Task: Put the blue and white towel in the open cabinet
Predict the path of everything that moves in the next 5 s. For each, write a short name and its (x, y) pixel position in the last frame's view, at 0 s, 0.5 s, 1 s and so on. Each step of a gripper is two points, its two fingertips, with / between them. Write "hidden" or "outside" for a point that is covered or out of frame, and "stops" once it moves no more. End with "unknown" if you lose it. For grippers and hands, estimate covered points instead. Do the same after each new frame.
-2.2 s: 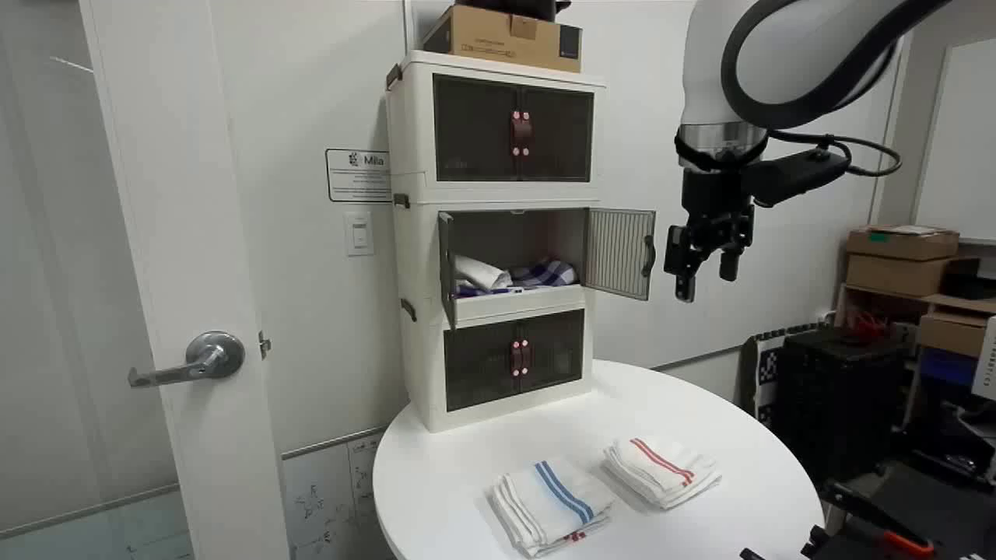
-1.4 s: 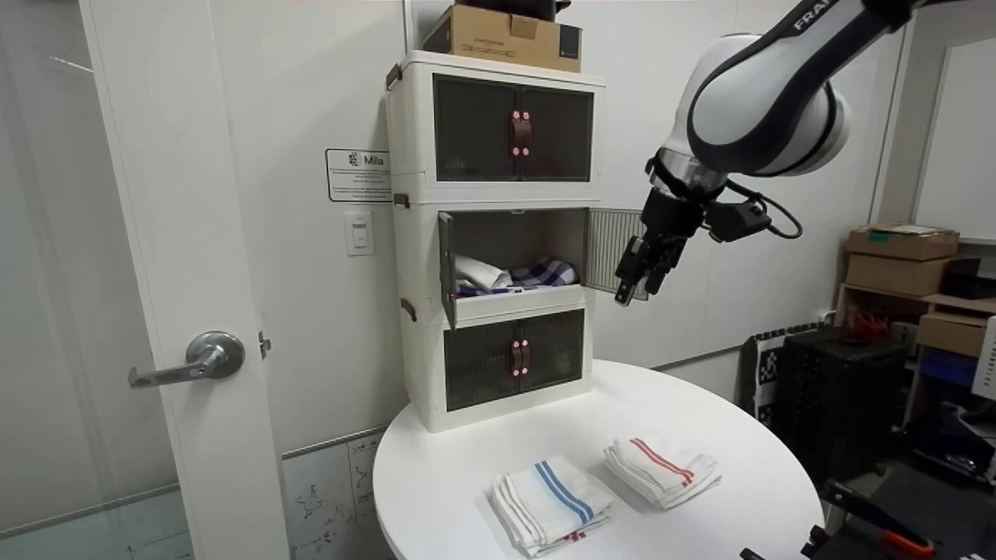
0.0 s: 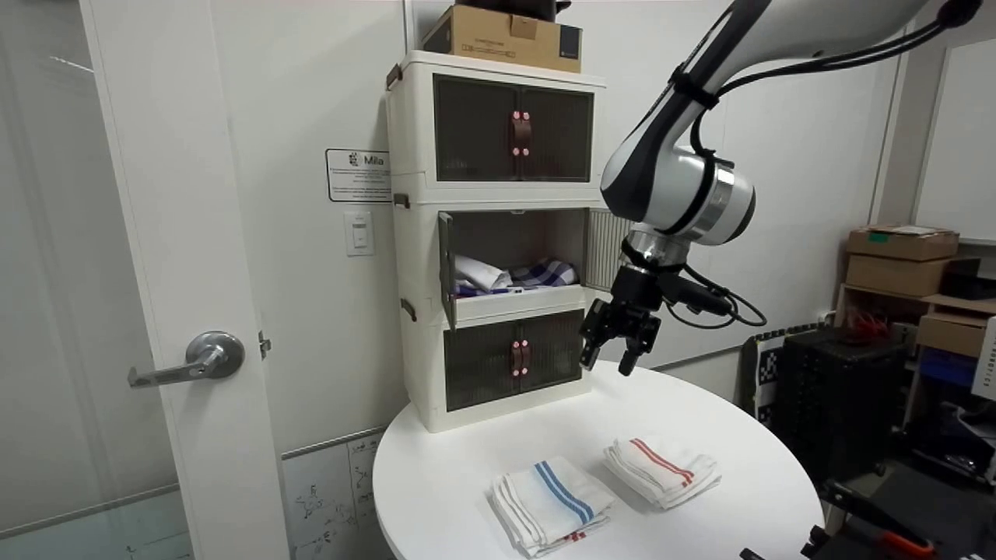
gripper: (622, 373)/(587, 369) (608, 428)/(569, 425) (618, 440)/(581, 440) (616, 440)/(580, 438) (608, 453)/(575, 456) (597, 466)/(565, 471) (588, 481)/(558, 486) (578, 486)/(559, 490) (566, 483)/(558, 484) (561, 470)/(556, 470) (562, 457)/(555, 458)

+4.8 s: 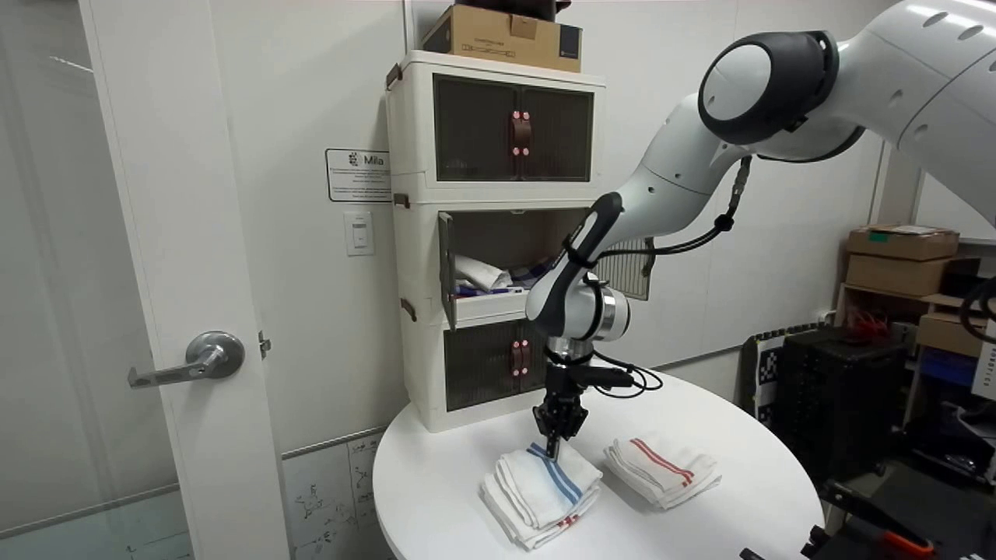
white towel with blue stripes: (542, 488) (545, 488) (545, 492) (544, 493) (539, 476) (538, 452) (553, 471) (559, 483) stops
white towel with short red stripes: (540, 499) (543, 499) (542, 503) (541, 504) (538, 491) (539, 470) (550, 487) (555, 494) stops
gripper: (560, 460)/(555, 460) (562, 459)/(557, 459) (569, 460)/(554, 461) (564, 462)/(560, 463) (555, 439)/(551, 440) (546, 413)/(543, 413) (564, 431)/(561, 432) (577, 450)/(572, 451) (579, 450)/(567, 452) stops

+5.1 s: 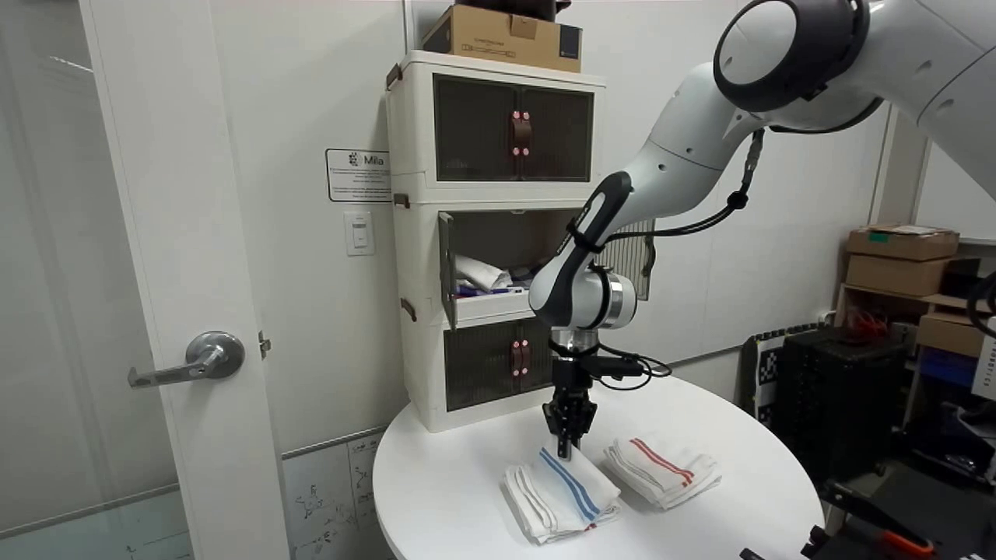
white towel with blue stripes: (562, 490) (559, 490) (527, 436) (516, 372) (522, 316) (535, 291) (548, 267) (557, 252) (556, 258) (554, 264) (548, 266)
gripper: (575, 459)/(566, 460) (567, 459)/(564, 460) (541, 399)/(538, 400) (524, 352)/(521, 353) (536, 280)/(533, 281) (557, 228)/(554, 230) (563, 206)/(559, 207) (570, 229)/(567, 231) (580, 233)/(577, 234) (562, 240)/(558, 242) (541, 240)/(538, 241)

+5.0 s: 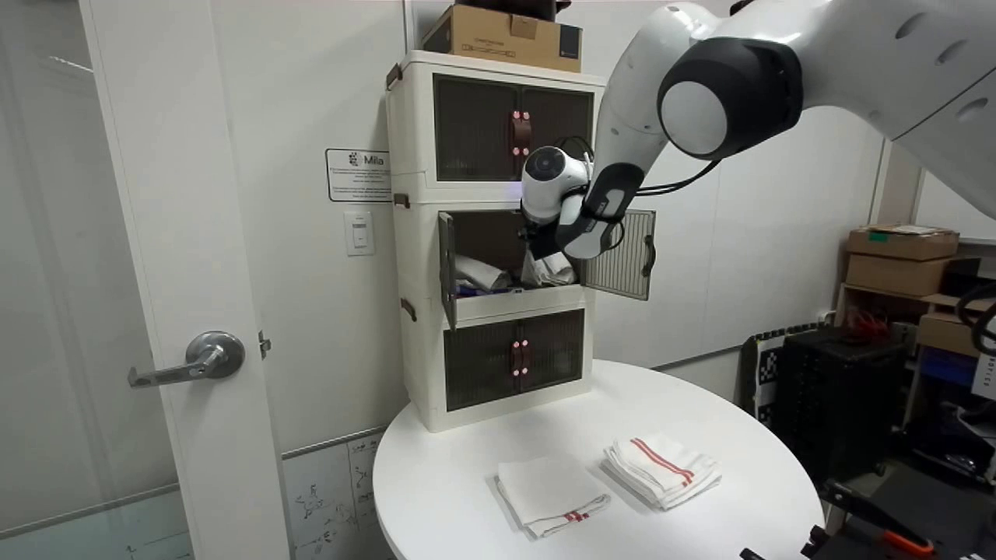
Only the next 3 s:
gripper: (541, 240)/(538, 241) (537, 244)/(531, 247) (549, 245)/(526, 254) (548, 239)/(519, 251) (519, 244)/(489, 252) (510, 278)/(479, 283) (560, 296)/(522, 297)

